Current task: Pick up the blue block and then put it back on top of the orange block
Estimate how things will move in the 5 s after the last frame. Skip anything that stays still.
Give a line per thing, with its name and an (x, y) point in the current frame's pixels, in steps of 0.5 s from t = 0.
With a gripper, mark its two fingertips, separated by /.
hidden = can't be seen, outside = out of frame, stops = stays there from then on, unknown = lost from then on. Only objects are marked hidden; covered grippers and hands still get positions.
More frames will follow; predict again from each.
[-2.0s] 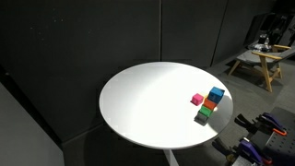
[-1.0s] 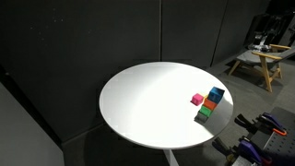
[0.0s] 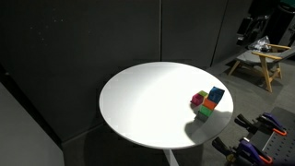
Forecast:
gripper: (252, 43)/(240, 46) (243, 49)/(231, 53) (242, 58)/(229, 63) (239, 64)/(227, 70) (235, 69)/(224, 76) (234, 71)/(223, 78) (234, 72)/(223, 78) (231, 72)/(221, 78) (228, 76)/(218, 83) (228, 81)/(218, 88) (227, 82)/(218, 90)

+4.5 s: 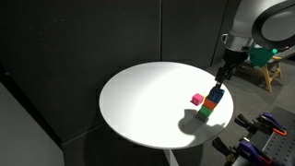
gripper: (228, 80)/(218, 88) (227, 82)/(218, 90) (226, 84)/(217, 91) (226, 85)/(217, 93) (226, 86)/(217, 94) (225, 86)/(216, 94) (224, 87)/(215, 95) (224, 88)/(215, 96) (224, 89)/(215, 97) (222, 92)/(216, 96) (221, 91)/(216, 96)

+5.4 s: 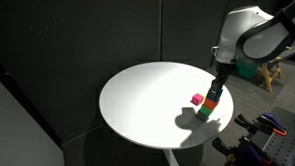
blue block: (214, 94) (215, 93) (216, 89) (217, 84) (217, 81) (217, 78) (216, 80) (215, 83) (216, 86) (217, 89) (217, 89)
gripper: (219, 90)/(215, 95) (220, 89)/(215, 94) (222, 85)/(218, 90) (222, 80)/(217, 86) (222, 76)/(217, 81) (223, 74)/(217, 79) (222, 76)/(216, 81) (219, 80)/(214, 84) (220, 83)/(215, 88) stops

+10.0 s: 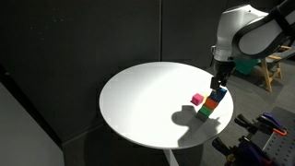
gripper: (223, 86)/(216, 94) (224, 85)/(215, 94) (224, 84)/(215, 93) (226, 84)/(218, 93) (227, 80)/(219, 90) (230, 77)/(222, 87) (233, 74)/(227, 85) (232, 71)/(225, 81) (231, 70)/(223, 78) (234, 64)/(226, 72) (239, 61)/(229, 67)

